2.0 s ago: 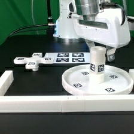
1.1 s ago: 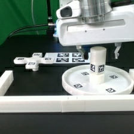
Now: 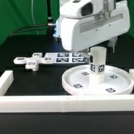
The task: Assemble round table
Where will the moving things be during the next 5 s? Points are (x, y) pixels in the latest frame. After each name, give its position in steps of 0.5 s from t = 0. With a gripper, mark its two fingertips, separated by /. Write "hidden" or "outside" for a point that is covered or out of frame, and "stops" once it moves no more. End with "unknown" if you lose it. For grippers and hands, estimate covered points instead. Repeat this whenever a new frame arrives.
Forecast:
white cylindrical table leg: (98, 63) (98, 63) (98, 63) (98, 63) (102, 63) (102, 63) (100, 65) (99, 65) stops
white round tabletop: (98, 81) (98, 81) (98, 81) (98, 82) (99, 84) (99, 84) (99, 84) (99, 84) (99, 84) (98, 83) (98, 83)
gripper: (91, 62)/(108, 54) (95, 63)/(104, 54) (96, 64)/(99, 55) (95, 65)/(93, 56) (91, 61)/(91, 59) (90, 60)/(90, 60) (89, 62)/(90, 59) (95, 65)/(96, 57) (98, 66)/(99, 57) (97, 64)/(99, 58) (93, 64)/(101, 59)

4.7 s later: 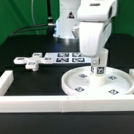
gripper: (96, 64)/(99, 59) (92, 64)/(102, 59) (91, 63)/(104, 60) (91, 61)/(106, 61) (92, 61)/(106, 62) (94, 60)/(106, 62) (97, 59)/(104, 62) (100, 59)/(102, 62) (99, 58)/(105, 63) (94, 60)/(112, 63) (92, 62)/(115, 62)

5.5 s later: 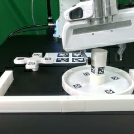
white cylindrical table leg: (99, 64) (99, 64) (99, 64) (98, 64) (95, 65) (94, 65) (94, 66) (95, 66) (95, 66) (96, 66) (98, 66)
white round tabletop: (98, 82) (98, 82) (98, 82) (97, 82) (96, 82) (95, 82) (95, 83) (95, 83) (95, 83) (96, 83) (98, 83)
gripper: (91, 64)/(116, 60) (91, 65)/(113, 60) (94, 66)/(109, 59) (96, 67)/(104, 59) (101, 67)/(100, 60) (102, 67)/(98, 60) (99, 68)/(96, 60) (97, 67)/(96, 62) (95, 67)/(96, 62) (94, 66)/(102, 62) (92, 65)/(105, 63)

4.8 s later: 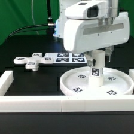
white cylindrical table leg: (97, 66) (99, 65) (98, 65) (98, 65) (98, 64) (99, 64) (99, 66) stops
gripper: (93, 66)/(104, 63) (92, 65)/(107, 63) (90, 64)/(106, 64) (90, 64)/(104, 65) (91, 62)/(101, 64) (95, 61)/(99, 65) (96, 61)/(100, 66) (96, 59)/(107, 63) (91, 61)/(110, 63) (89, 57)/(112, 55) (88, 57)/(111, 56)

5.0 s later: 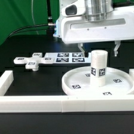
gripper: (88, 57)/(111, 56) (75, 48)/(97, 45) (52, 53)/(73, 48) (43, 54)/(63, 50) (45, 55)/(57, 52) (28, 55)/(44, 52) (27, 58)/(45, 54) (24, 60)/(41, 56) (24, 59)/(41, 55) (21, 60)/(38, 56) (22, 61)/(39, 56)

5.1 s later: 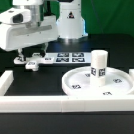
white cross-shaped table base: (34, 61) (34, 61) (34, 61) (33, 61) (33, 58) (40, 49) (57, 36) (74, 31) (92, 31) (99, 35) (101, 39)
gripper: (23, 60)/(40, 56) (25, 61)/(41, 56) (25, 63)/(41, 58) (25, 64)/(40, 59) (27, 63)/(38, 60) (31, 49)/(43, 46) (54, 37)/(67, 35) (62, 34)/(76, 31) (87, 33)/(100, 31) (89, 37)/(102, 35) (94, 43)/(106, 40)

